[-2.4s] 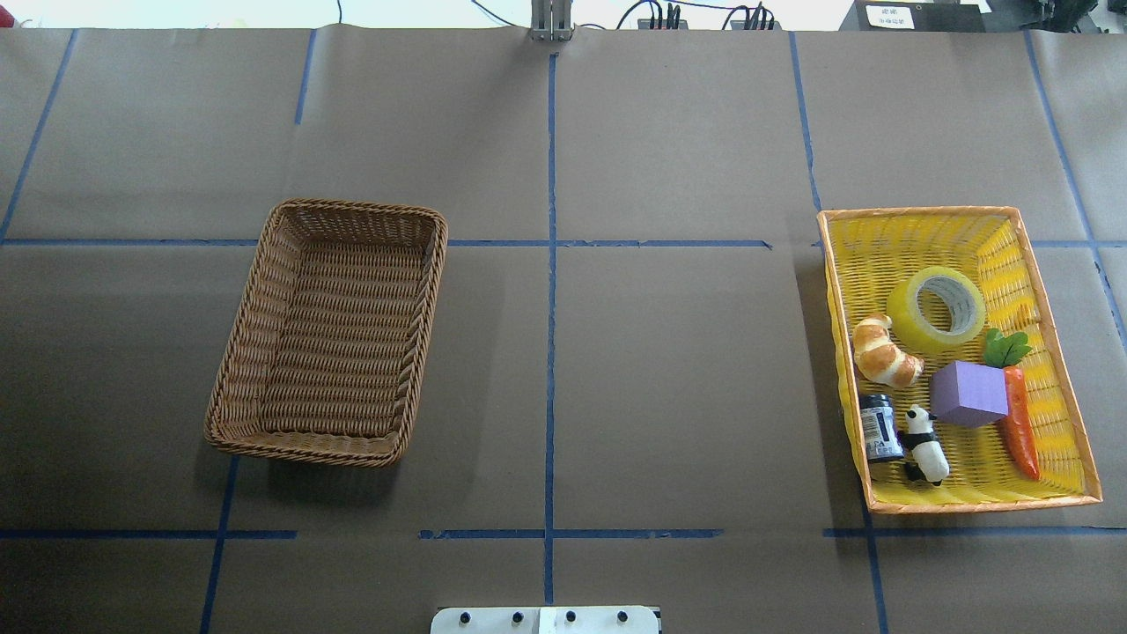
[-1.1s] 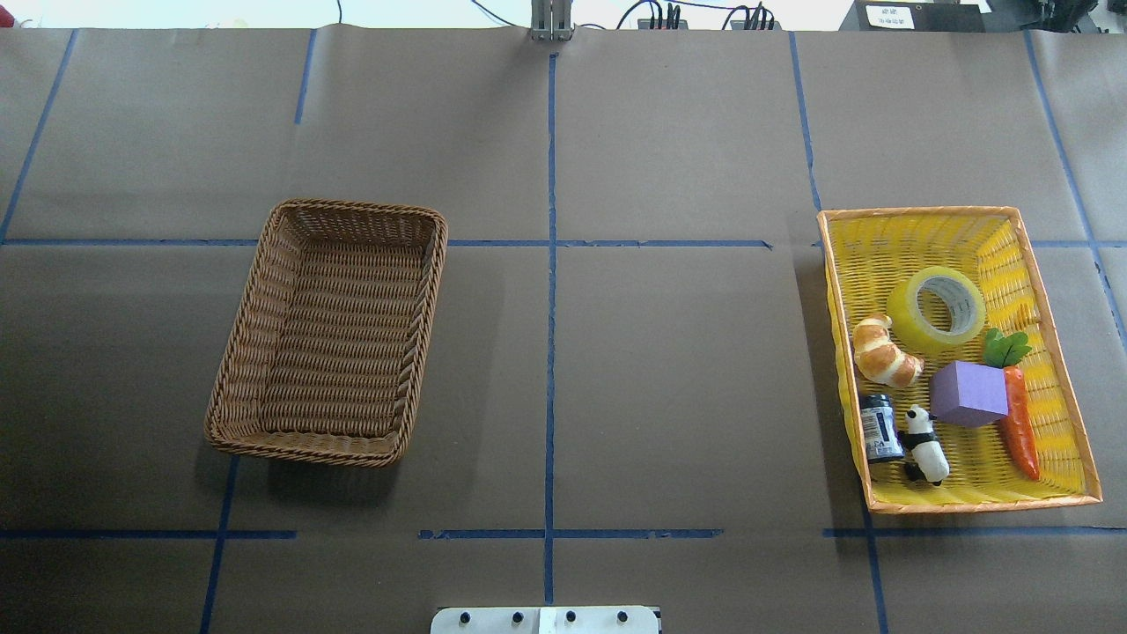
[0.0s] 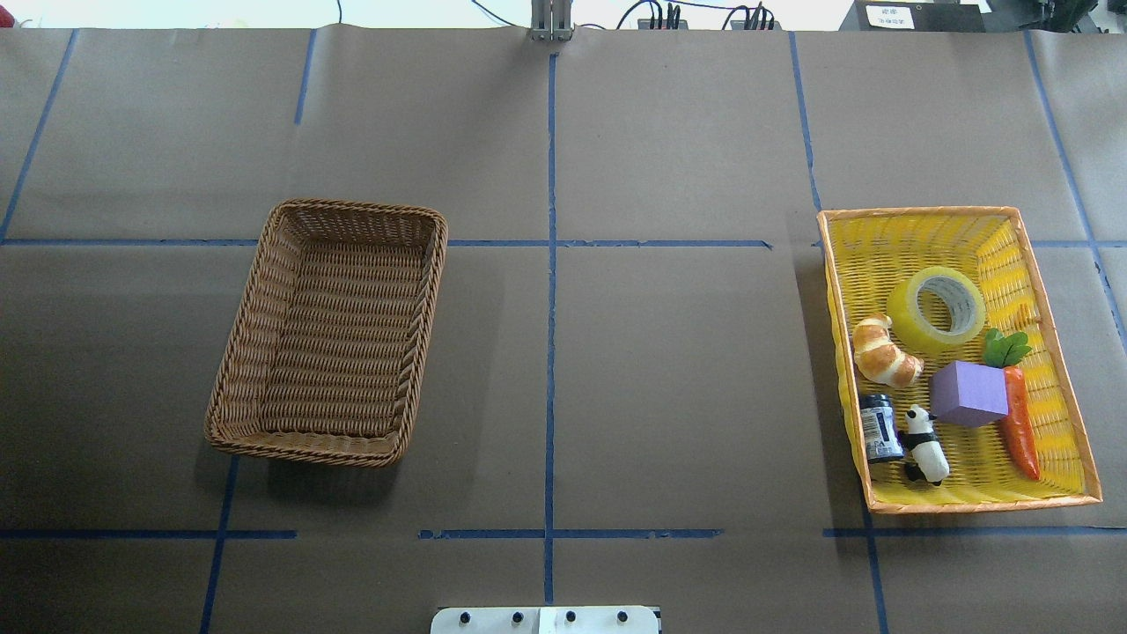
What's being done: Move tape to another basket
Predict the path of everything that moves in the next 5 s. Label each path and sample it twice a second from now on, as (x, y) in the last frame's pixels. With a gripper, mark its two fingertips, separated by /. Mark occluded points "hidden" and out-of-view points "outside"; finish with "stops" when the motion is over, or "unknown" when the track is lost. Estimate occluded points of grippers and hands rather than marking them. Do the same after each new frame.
yellow tape roll: (937, 310) (937, 310) (937, 310) (937, 310) (937, 310) (937, 310) (935, 309) (933, 308) (931, 307) (901, 290) (847, 259)
robot's right gripper: outside outside (1064, 214)/outside (968, 242)/(1034, 236) (947, 268)/(1008, 262) (934, 287)/(993, 281) (934, 299)/(993, 292) (931, 311)/(989, 303) (940, 310)/(969, 306) (953, 294)/(965, 292) (954, 230)/(966, 230)

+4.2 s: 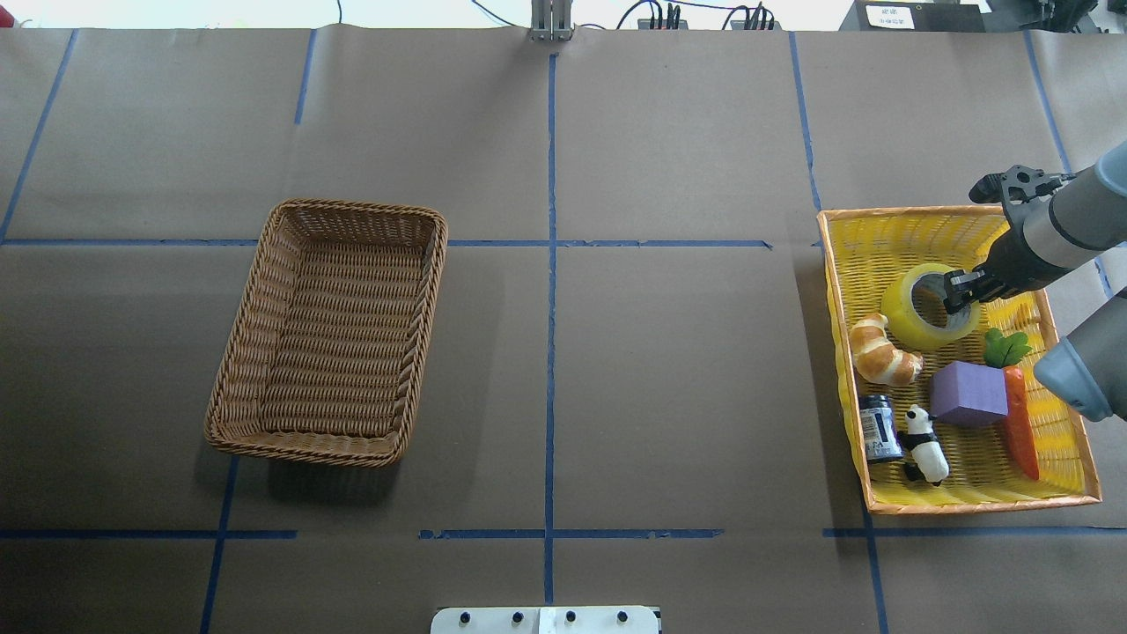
yellow tape roll: (930, 306) (876, 276) (823, 245) (770, 214) (731, 225) (694, 240) (660, 254) (649, 284) (614, 376) (579, 414) (544, 452)
robot's left gripper: outside outside outside outside outside/(25, 197) (84, 217)/(119, 191) (187, 243)/(193, 194) (279, 303)/(259, 233) (379, 363)/(362, 288) (435, 420)/(427, 347) (464, 441)/(461, 369)
robot's right gripper: (947, 308)/(959, 306) (963, 267)/(975, 266) (909, 207)/(922, 209) (791, 229)/(802, 235) (723, 252)/(733, 259) (685, 264)/(693, 272) (660, 277)/(667, 286) (642, 315)/(645, 324) (602, 409)/(605, 418) (564, 473)/(568, 480) (536, 484)/(540, 491)

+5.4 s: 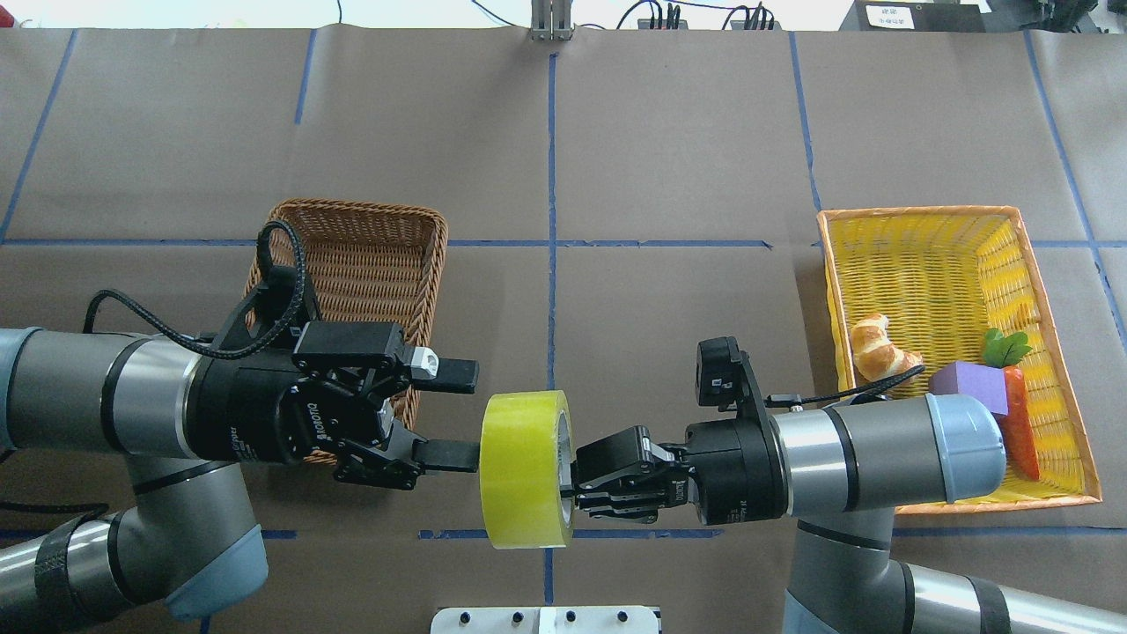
yellow tape roll: (527, 468) (513, 470) (500, 473) (495, 475) (497, 481) (486, 480) (439, 415) (360, 301) (351, 303) (337, 311) (329, 316)
robot's left gripper: (486, 460)/(483, 386) (508, 481)/(506, 407) (511, 487)/(510, 414) (514, 485)/(514, 419) (524, 464)/(525, 446) (516, 457)/(516, 442) (421, 320)/(423, 305) (395, 282)/(404, 272) (386, 297)/(398, 292) (369, 318)/(382, 318) (346, 335)/(359, 339)
robot's right gripper: (521, 488)/(526, 496) (512, 488)/(517, 496) (493, 495)/(498, 503) (492, 496)/(497, 505) (492, 479)/(506, 508) (502, 470)/(519, 510) (527, 449)/(547, 475) (609, 324)/(649, 344) (683, 254)/(736, 263) (792, 203)/(852, 202) (892, 201)/(953, 197)

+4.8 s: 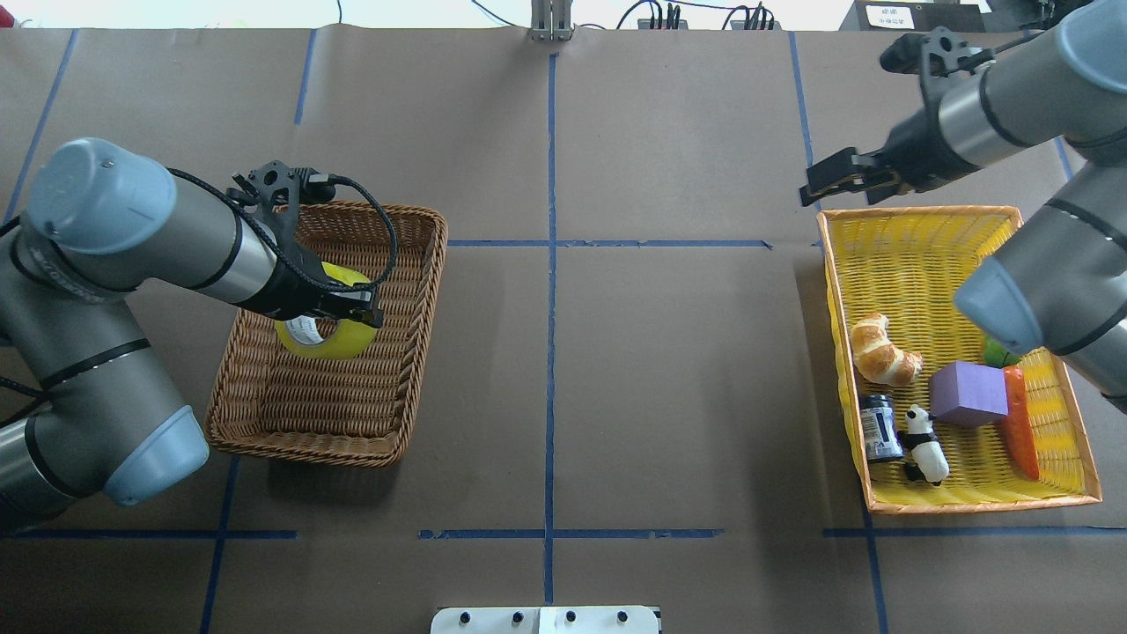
robot's left gripper: (351, 327)/(364, 330) (342, 339)/(357, 344) (302, 312)/(358, 330) (204, 260)/(272, 283) (41, 241)/(114, 255) outside outside outside stops
robot's right gripper: (856, 204)/(917, 199) (942, 200)/(1003, 195) (1014, 202)/(1076, 190) outside outside outside outside outside stops

